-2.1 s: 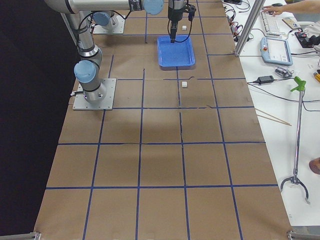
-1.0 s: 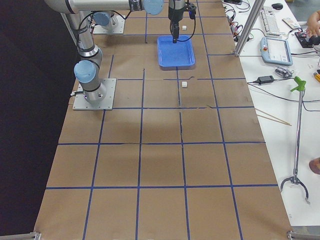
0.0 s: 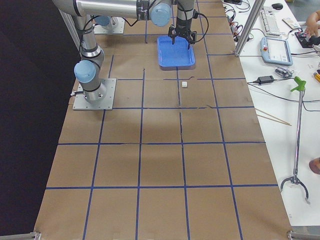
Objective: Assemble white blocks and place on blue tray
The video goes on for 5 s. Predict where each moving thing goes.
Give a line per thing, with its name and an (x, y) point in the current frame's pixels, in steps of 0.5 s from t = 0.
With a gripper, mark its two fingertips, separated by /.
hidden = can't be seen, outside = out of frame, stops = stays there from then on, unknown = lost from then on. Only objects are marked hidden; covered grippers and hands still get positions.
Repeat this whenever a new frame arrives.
white block: hidden hidden hidden hidden hidden (184, 28) (183, 28) (183, 27) (182, 28) (180, 36) (179, 41)
robot's left gripper: outside (172, 0)/(169, 5) (185, 8)/(176, 11) (191, 17)/(180, 17) (191, 25)/(181, 24) (189, 29)/(180, 27) (186, 29)/(181, 29) (185, 25)/(181, 25) (183, 29)/(179, 29) (180, 39)/(176, 39) (181, 47)/(177, 47)
robot's right gripper: (174, 44)/(188, 48) (180, 58)/(195, 59) (188, 68)/(202, 67) (188, 74)/(202, 74) (185, 80)/(198, 80) (181, 82)/(194, 82) (180, 83)/(192, 83) (181, 84)/(191, 84) (182, 85)/(189, 85) (183, 85)/(188, 85) (185, 83)/(190, 83)

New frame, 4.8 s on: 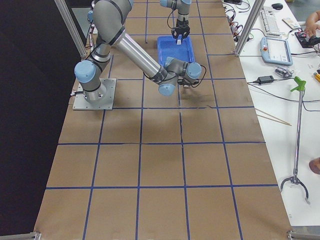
white block: (185, 84) (184, 75) (183, 66) (180, 65) (179, 63) (180, 59) (180, 53) (180, 50) (179, 52) stops
robot's left gripper: (181, 44)/(176, 44) (180, 50)/(176, 50) (181, 50)/(175, 50) (183, 47)/(173, 47) (183, 40)/(172, 40) (182, 21)/(171, 22) (177, 7)/(167, 9) (173, 0)/(165, 4) outside/(166, 3) outside/(169, 1) outside
robot's right gripper: (184, 84)/(189, 84) (184, 78)/(189, 78) (181, 67)/(186, 67) (178, 66)/(183, 66) (176, 64)/(181, 64) (177, 60)/(182, 60) (178, 53)/(183, 53) (177, 50)/(181, 50) (176, 52)/(181, 51) (177, 54)/(181, 54) (176, 55)/(181, 55)

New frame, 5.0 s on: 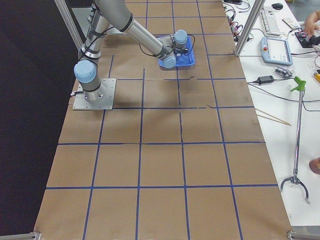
robot's right gripper: (176, 55)/(181, 55) (176, 54)/(181, 54) (176, 53)/(180, 53) (175, 53)/(180, 53) (175, 53)/(179, 53) (175, 53)/(179, 54) (175, 53)/(180, 54) (175, 53)/(180, 53) (174, 53)/(181, 53) (174, 50)/(186, 51) (174, 49)/(186, 52)

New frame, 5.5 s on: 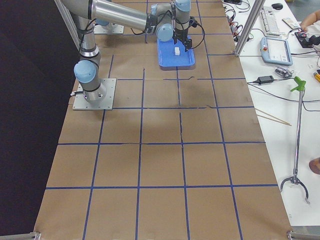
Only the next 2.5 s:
robot's right gripper: (176, 45)/(186, 52) (180, 36)/(187, 45) (180, 31)/(182, 41) (179, 30)/(178, 40) (177, 31)/(174, 41) (174, 33)/(171, 42)

